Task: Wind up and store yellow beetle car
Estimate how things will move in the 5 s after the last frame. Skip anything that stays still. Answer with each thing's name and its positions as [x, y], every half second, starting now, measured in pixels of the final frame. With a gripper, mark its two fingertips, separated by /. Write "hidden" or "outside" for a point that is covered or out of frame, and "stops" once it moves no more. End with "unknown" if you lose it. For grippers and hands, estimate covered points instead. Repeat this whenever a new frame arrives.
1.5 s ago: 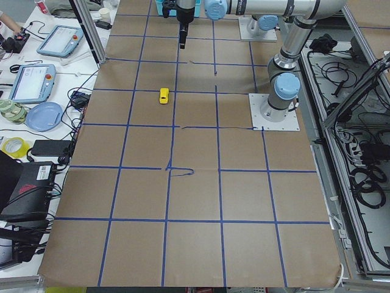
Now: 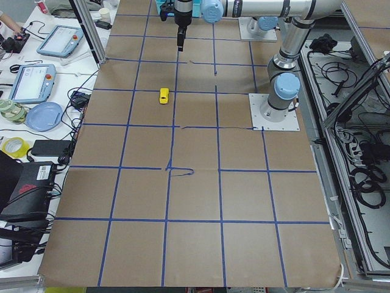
robot's left gripper: [181, 51]/[183, 39] [178, 53]/[182, 42] [177, 53]/[181, 42] [181, 50]/[183, 38] [178, 52]/[182, 40] [177, 54]/[180, 42] [176, 56]/[179, 44] [172, 59]/[178, 47] [165, 67]/[177, 59] [155, 72]/[172, 70] [155, 83]/[171, 83]

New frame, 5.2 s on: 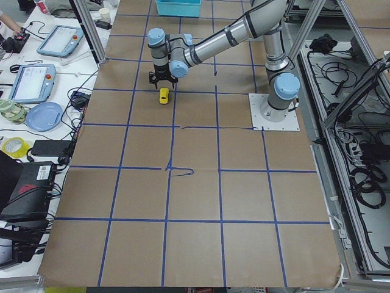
yellow beetle toy car: [164, 96] [164, 96] [164, 96] [163, 98] [163, 100] [163, 106] [163, 113] [164, 102] [165, 91] [165, 57] [165, 27]
robot's left gripper: [158, 88]/[173, 88] [159, 92]/[172, 92] [159, 95]/[171, 94] [160, 95]/[169, 95] [160, 100]/[167, 100] [160, 108]/[167, 107] [160, 112]/[167, 112] [159, 115]/[168, 114] [156, 113]/[169, 112] [155, 108]/[169, 107] [157, 97]/[171, 95]

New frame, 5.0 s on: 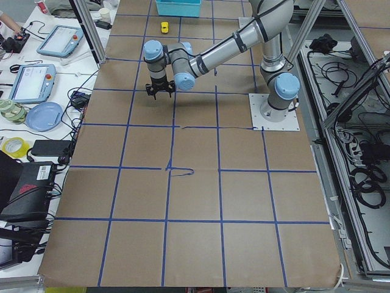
robot's left gripper: [156, 99]/[170, 97] [160, 86]/[172, 80] [163, 59]/[175, 51] [170, 42]/[179, 32] [175, 39]/[179, 27] [176, 42]/[178, 30] [176, 45]/[177, 33] [178, 47]/[178, 35] stops
robot's right gripper: outside outside outside [179, 1]/outside [176, 7]/[164, 4] [172, 13]/[159, 12] [171, 16]/[159, 16] [171, 17]/[161, 18] [169, 18]/[163, 18] [167, 11]/[161, 11] outside

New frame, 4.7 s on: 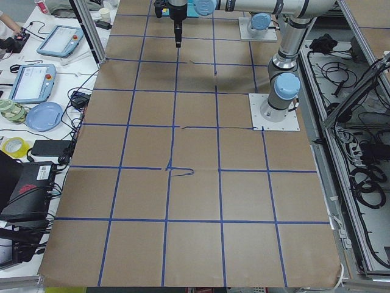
robot's right gripper: [167, 6]/[161, 6] outside outside outside [185, 3]/[179, 2] outside outside outside outside outside outside

